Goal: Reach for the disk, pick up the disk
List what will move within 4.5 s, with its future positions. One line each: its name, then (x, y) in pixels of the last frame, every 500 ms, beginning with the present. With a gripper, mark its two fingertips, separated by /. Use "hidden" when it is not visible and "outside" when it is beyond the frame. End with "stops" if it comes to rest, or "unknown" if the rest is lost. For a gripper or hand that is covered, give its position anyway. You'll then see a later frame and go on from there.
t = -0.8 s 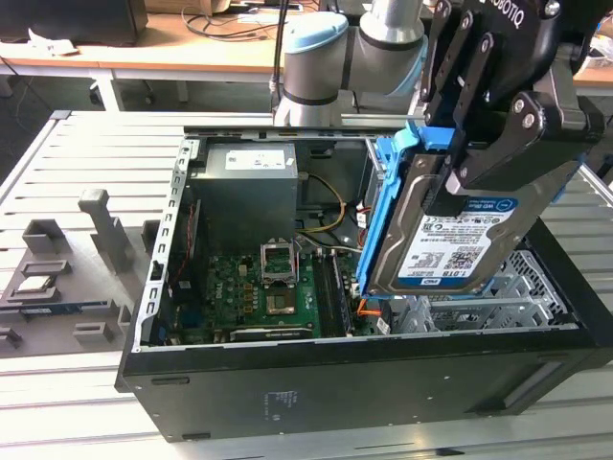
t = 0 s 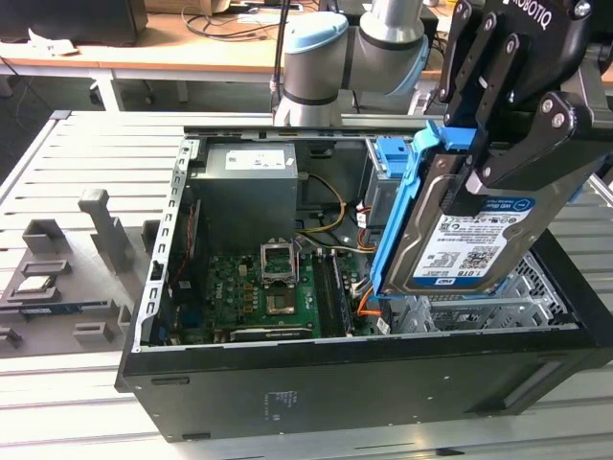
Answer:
hard disk in blue caddy: (478, 219) (486, 218) (494, 217) (502, 216) (510, 215) (515, 215) (517, 215) (520, 215) stops
black Robotiq gripper: (462, 209)/(455, 195) (471, 208)/(464, 195) (480, 207)/(472, 194) (488, 206)/(481, 194) (497, 205)/(490, 193) (503, 205)/(496, 193) (507, 205)/(499, 193) (511, 206)/(503, 193) (515, 206)/(507, 193) (517, 206)/(510, 194)

